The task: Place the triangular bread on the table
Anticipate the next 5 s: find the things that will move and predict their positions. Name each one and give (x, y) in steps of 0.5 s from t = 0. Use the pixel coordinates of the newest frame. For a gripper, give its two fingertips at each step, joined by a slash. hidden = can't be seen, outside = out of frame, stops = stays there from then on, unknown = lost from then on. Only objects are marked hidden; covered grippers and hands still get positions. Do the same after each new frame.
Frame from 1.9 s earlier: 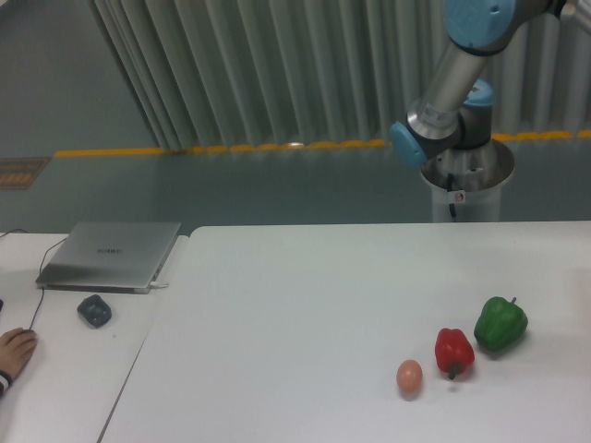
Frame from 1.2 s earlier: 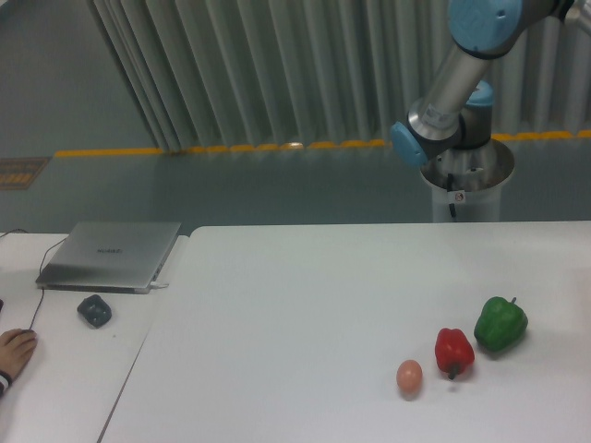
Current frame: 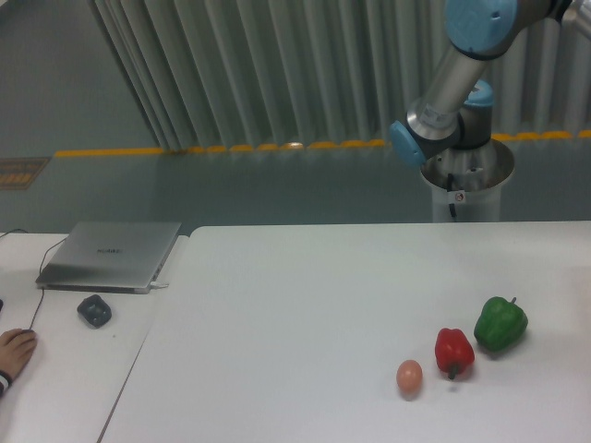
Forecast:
triangular bread slice: hidden hidden hidden (589, 326) (562, 346) (525, 368) (503, 381) (494, 387) stops
gripper: outside outside outside outside (570, 334)/(566, 332) (529, 360)/(522, 356) (528, 368)/(510, 357) (551, 373)/(501, 343) (554, 371)/(507, 338) (570, 359)/(537, 321) (572, 349)/(539, 311)

